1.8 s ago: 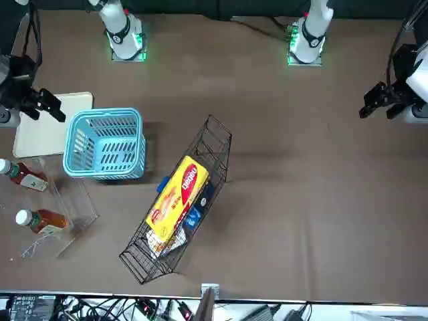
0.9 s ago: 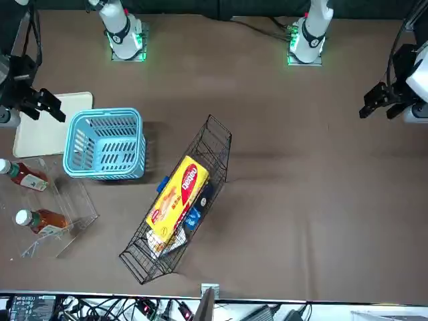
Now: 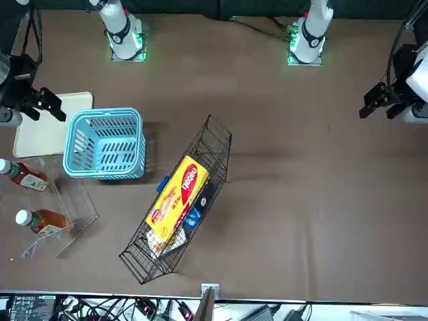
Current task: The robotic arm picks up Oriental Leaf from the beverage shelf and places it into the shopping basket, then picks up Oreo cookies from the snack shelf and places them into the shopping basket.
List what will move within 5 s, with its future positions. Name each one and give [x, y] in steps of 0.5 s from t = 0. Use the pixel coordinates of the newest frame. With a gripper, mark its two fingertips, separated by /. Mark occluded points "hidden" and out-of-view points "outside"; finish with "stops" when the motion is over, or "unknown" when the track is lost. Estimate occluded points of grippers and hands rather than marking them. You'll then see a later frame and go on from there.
left gripper: [65, 120]/[38, 120] [58, 117]/[30, 121] [32, 114]/[4, 123] [7, 117]/[0, 128] outside [5, 148]/[0, 167] [11, 155]/[0, 176] [13, 156]/[0, 178] [19, 161]/[1, 181] [21, 164]/[3, 182] [20, 165]/[5, 181]

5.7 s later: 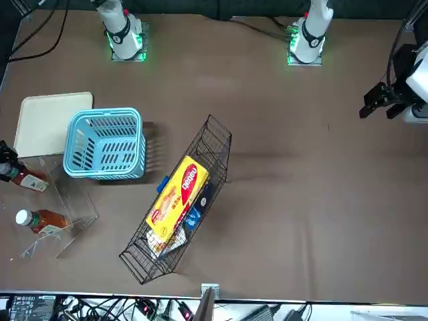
tea bottle with white cap: [25, 177] [19, 174] [13, 151] [33, 132] [58, 122] [75, 130] [88, 141] [97, 148] [102, 150] stops
left gripper: [17, 165]/[8, 180] [11, 162]/[1, 177] [5, 138]/[0, 151] [27, 120]/[11, 131] [53, 112]/[40, 119] [72, 121]/[60, 126] [86, 132]/[74, 136] [96, 140]/[84, 144] [101, 143]/[86, 147] [96, 141]/[75, 143] [82, 132]/[58, 131]

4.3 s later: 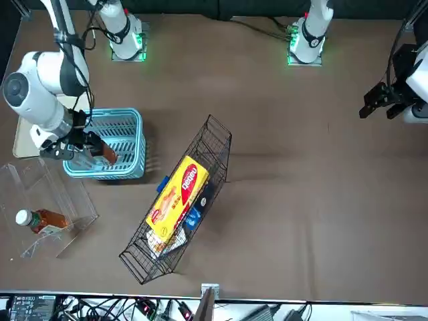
left gripper: [101, 143]/[82, 147] [85, 136]/[62, 135] [77, 122]/[52, 122] [88, 113]/[62, 118] [110, 118]/[87, 132] [122, 131]/[100, 149] [133, 141]/[115, 164] [145, 151]/[130, 177] [155, 159]/[141, 185] [161, 160]/[147, 186] [162, 161]/[148, 187]

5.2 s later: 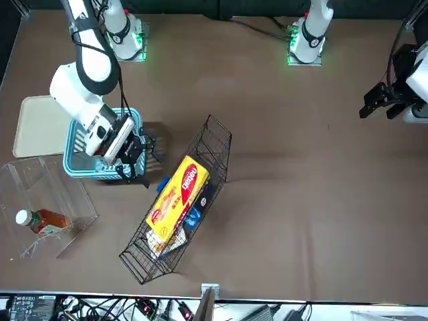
left gripper: [162, 162]/[148, 187] [163, 165]/[150, 189] [166, 170]/[152, 195] [169, 175]/[155, 199] [172, 179]/[158, 202] [173, 182]/[159, 204] [173, 181]/[159, 203] [172, 181]/[158, 202] [171, 180]/[158, 201] [170, 178]/[157, 199] [168, 176]/[156, 196]

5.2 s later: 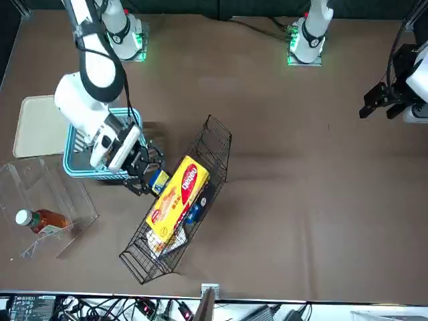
blue Oreo box: [175, 197] [161, 174] [147, 161] [132, 153] [114, 141] [97, 125] [93, 111] [98, 108] [104, 115] [113, 132] [121, 140]
left gripper: [168, 175]/[156, 195] [152, 148]/[139, 171] [136, 133]/[123, 156] [120, 124]/[106, 147] [104, 114]/[89, 136] [89, 102]/[73, 121] [89, 92]/[70, 105] [98, 94]/[77, 101] [105, 105]/[83, 109] [115, 124]/[94, 126] [124, 134]/[105, 134]

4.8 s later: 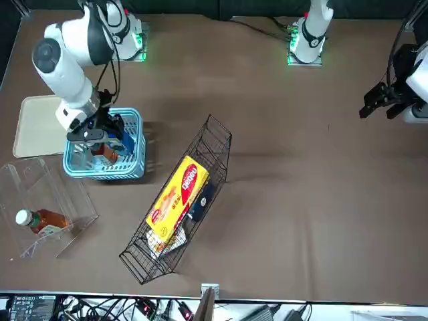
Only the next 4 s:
left gripper: [122, 132]/[102, 133] [130, 137]/[110, 137] [133, 142]/[109, 141] [128, 140]/[103, 139] [120, 136]/[96, 136] [101, 125]/[75, 125] [81, 114]/[55, 114] [65, 106]/[38, 106] [61, 105]/[33, 105]

